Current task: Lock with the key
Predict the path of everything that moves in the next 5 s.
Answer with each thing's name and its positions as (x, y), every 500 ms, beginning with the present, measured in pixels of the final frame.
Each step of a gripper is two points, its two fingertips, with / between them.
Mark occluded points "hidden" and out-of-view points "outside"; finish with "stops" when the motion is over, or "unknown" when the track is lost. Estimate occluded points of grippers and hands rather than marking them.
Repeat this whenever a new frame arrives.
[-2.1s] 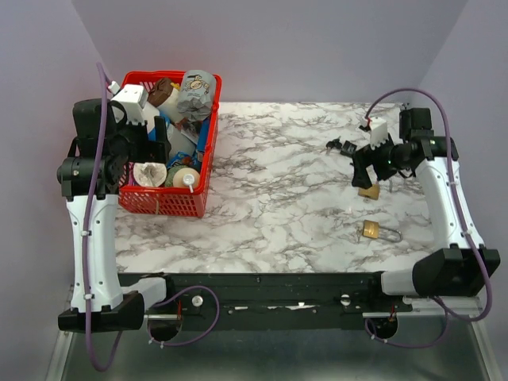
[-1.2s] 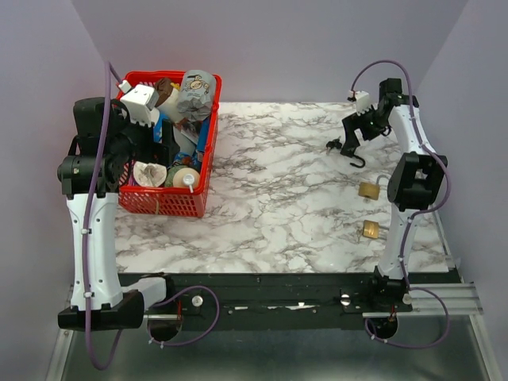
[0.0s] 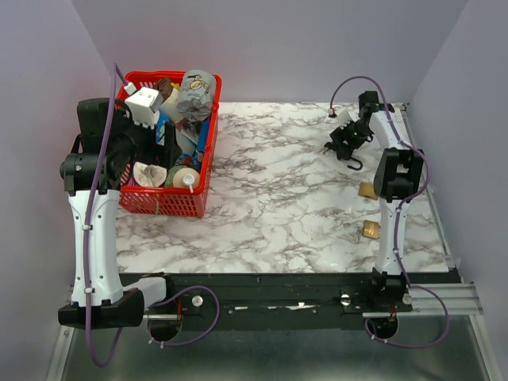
black padlock: (349, 156) (340, 166) (330, 172) (321, 174) (313, 183) (309, 190) (308, 191) (302, 189) (275, 184) (279, 215) (267, 230)
black-headed keys on a ring: (330, 147) (328, 152) (317, 161) (301, 175) (292, 182) hidden hidden hidden (258, 190) (259, 213) (252, 214)
robot's left gripper: (153, 140)/(182, 150) (154, 141)/(182, 150) (163, 147)/(189, 157) (197, 140)/(216, 163) (257, 157)/(265, 187) (286, 172)/(289, 202) (299, 189)/(299, 210) (298, 187)/(298, 198) (283, 164)/(287, 171) (292, 162)/(292, 162) (253, 144)/(271, 160)
robot's right gripper: (337, 159)/(347, 149) (337, 168)/(345, 159) (327, 173)/(333, 165) (317, 175)/(320, 169) (308, 186)/(306, 183) (302, 193)/(299, 191) (301, 193)/(299, 191) (302, 192)/(299, 191) (332, 143)/(329, 136) (321, 177)/(326, 169) (292, 211)/(299, 191)

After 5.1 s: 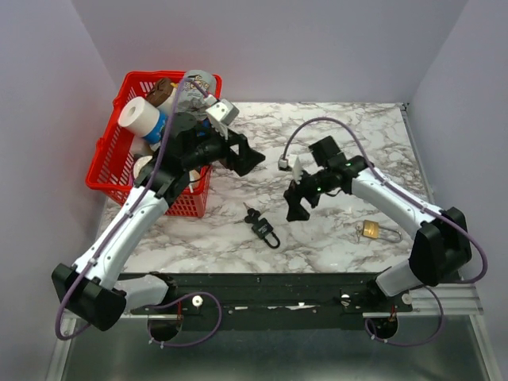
black padlock: (266, 233) (266, 233) (266, 233) (269, 225) (285, 195) (308, 154) (304, 154) (303, 156) (296, 167) (292, 180) (293, 190)
black-headed keys on a ring: (252, 214) hidden hidden hidden hidden hidden hidden hidden (312, 167) (313, 176) (316, 191)
robot's left gripper: (246, 139)/(265, 155) (175, 119)/(206, 123) (163, 121)/(195, 122) (165, 123)/(196, 124) (197, 129)/(223, 141) (261, 150)/(279, 166) (296, 167)/(311, 177) (303, 171)/(303, 171) (294, 185)/(294, 185) (282, 203)/(282, 203) (287, 211)/(287, 211)
robot's right gripper: (287, 218)/(294, 198) (252, 240)/(267, 220) (252, 231)/(270, 216) (256, 232)/(267, 223) (282, 170)/(298, 165) (302, 138)/(317, 142) (297, 139)/(311, 145) (298, 144)/(311, 151) (301, 149)/(322, 145) (321, 211)/(325, 177) (313, 227)/(309, 195)

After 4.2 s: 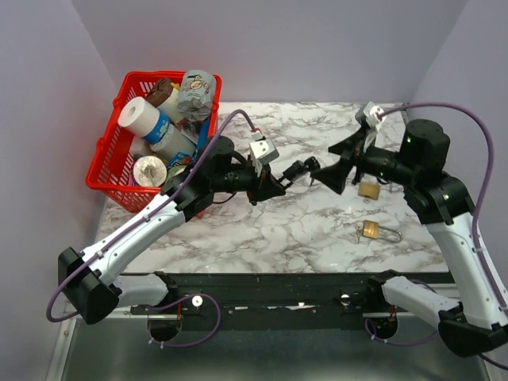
black padlock: (291, 174) (292, 184) (294, 194) (294, 203) (294, 201) (291, 198) (291, 197) (292, 198) stops
black-headed keys on a ring: (312, 167) (314, 182) (317, 196) (320, 210) (320, 210) (322, 211) (322, 211) (321, 207) (320, 206) (317, 211) (317, 213)
robot's left gripper: (287, 191)/(287, 191) (285, 208)/(285, 208) (288, 211)/(288, 211) (288, 211)/(288, 211) (266, 185)/(268, 206) (275, 184)/(277, 202) (282, 190)/(282, 202) (282, 200)/(282, 200) stops
robot's right gripper: (312, 172)/(328, 149) (319, 219)/(318, 186) (308, 225)/(304, 200) (303, 213)/(302, 200) (301, 210)/(302, 198) (298, 207)/(298, 195) (297, 207)/(297, 194) (296, 207)/(296, 195) (296, 221)/(295, 197) (295, 216)/(294, 202) (294, 215)/(293, 204)

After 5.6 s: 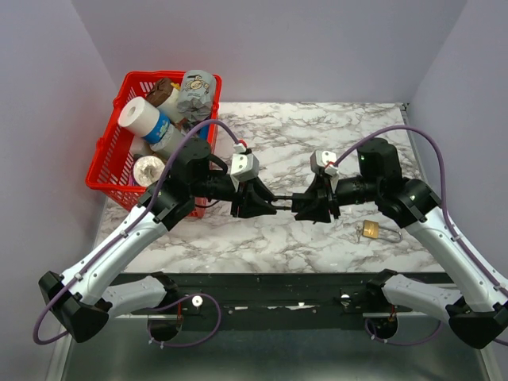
black padlock: (291, 202) (292, 202) (294, 202) (295, 208) (293, 206) (290, 200) (290, 195) (293, 181) (294, 162) (291, 160) (289, 159)
black-headed keys on a ring: (317, 214) (318, 214) (319, 214) (319, 221) (314, 220) (309, 217) (308, 215) (310, 206) (307, 189) (304, 187) (304, 183)
robot's left gripper: (278, 201)/(278, 212) (279, 205)/(279, 205) (284, 207)/(284, 207) (289, 213)/(289, 213) (287, 214)/(287, 214) (282, 198)/(282, 198) (281, 192)/(281, 192) (272, 156)/(285, 168) (286, 160)/(298, 159) (294, 164)/(303, 161) (292, 161)/(299, 158)
robot's right gripper: (295, 216)/(294, 205) (295, 216)/(295, 205) (295, 216)/(294, 205) (293, 223)/(293, 212) (294, 227)/(294, 217) (288, 217)/(288, 206) (287, 213)/(288, 203) (288, 198)/(292, 189) (287, 176)/(293, 168) (284, 175)/(291, 167) (285, 176)/(297, 163)

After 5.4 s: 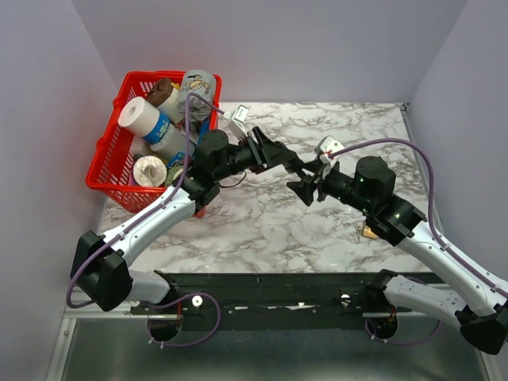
robot's right gripper: (287, 182)/(301, 165) (288, 179)/(297, 166) (290, 176)/(296, 167) (289, 176)/(296, 167) (289, 174)/(296, 166) (289, 174)/(297, 166) (293, 182)/(305, 169) (294, 180)/(301, 172) (298, 174)/(299, 174) (300, 172)/(300, 172) (303, 170)/(303, 170)

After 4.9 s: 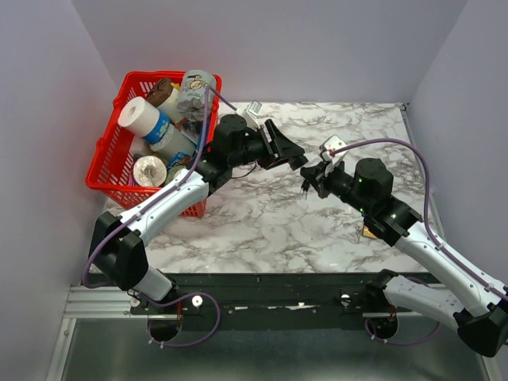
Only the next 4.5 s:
black padlock: (292, 156) (291, 154) (283, 146) (271, 140) (256, 169) (244, 190) stops
black-headed keys on a ring: (306, 182) (304, 181) (302, 183) (303, 197) (305, 198) (305, 199) (304, 198) (307, 192) (299, 184) (283, 182)
robot's left gripper: (292, 155)/(302, 148) (292, 154)/(301, 147) (278, 138)/(287, 129) (274, 144)/(287, 141) (249, 186)/(264, 188) (234, 190)/(249, 192) (234, 188)/(251, 188) (237, 174)/(261, 175) (215, 108)/(245, 115) (179, 110)/(212, 114)
robot's right gripper: (303, 170)/(303, 170) (301, 172)/(301, 172) (300, 179)/(300, 179) (307, 188)/(307, 188) (309, 191)/(309, 191) (306, 194)/(306, 194) (305, 194)/(305, 194) (308, 185)/(308, 185) (301, 173)/(301, 173) (268, 188)/(268, 188)

